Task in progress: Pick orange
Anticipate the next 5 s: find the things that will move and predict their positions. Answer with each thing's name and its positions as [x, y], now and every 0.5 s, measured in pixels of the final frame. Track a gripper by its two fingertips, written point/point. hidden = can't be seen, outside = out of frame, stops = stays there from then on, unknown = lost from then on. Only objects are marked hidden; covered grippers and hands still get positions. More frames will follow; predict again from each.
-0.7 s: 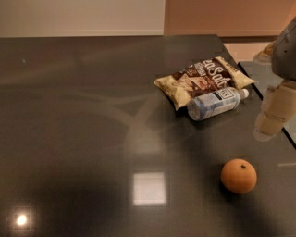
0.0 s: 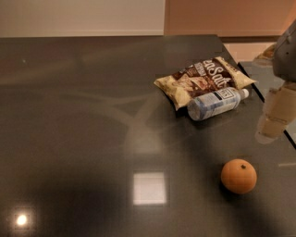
orange: [239, 176] [239, 176] [239, 176] [239, 176] [239, 176] [239, 176] [239, 176] [239, 178] [241, 176] [243, 170] [247, 159]
robot gripper: [254, 62]/[262, 141] [253, 72]/[269, 150] [251, 81]/[276, 160] [245, 90]/[275, 175] [236, 118]/[276, 212] [229, 140]/[275, 235] [223, 145]/[269, 235] [224, 155]/[247, 210] [226, 157]/[240, 196] [228, 152]/[241, 188] [230, 141]/[246, 177]

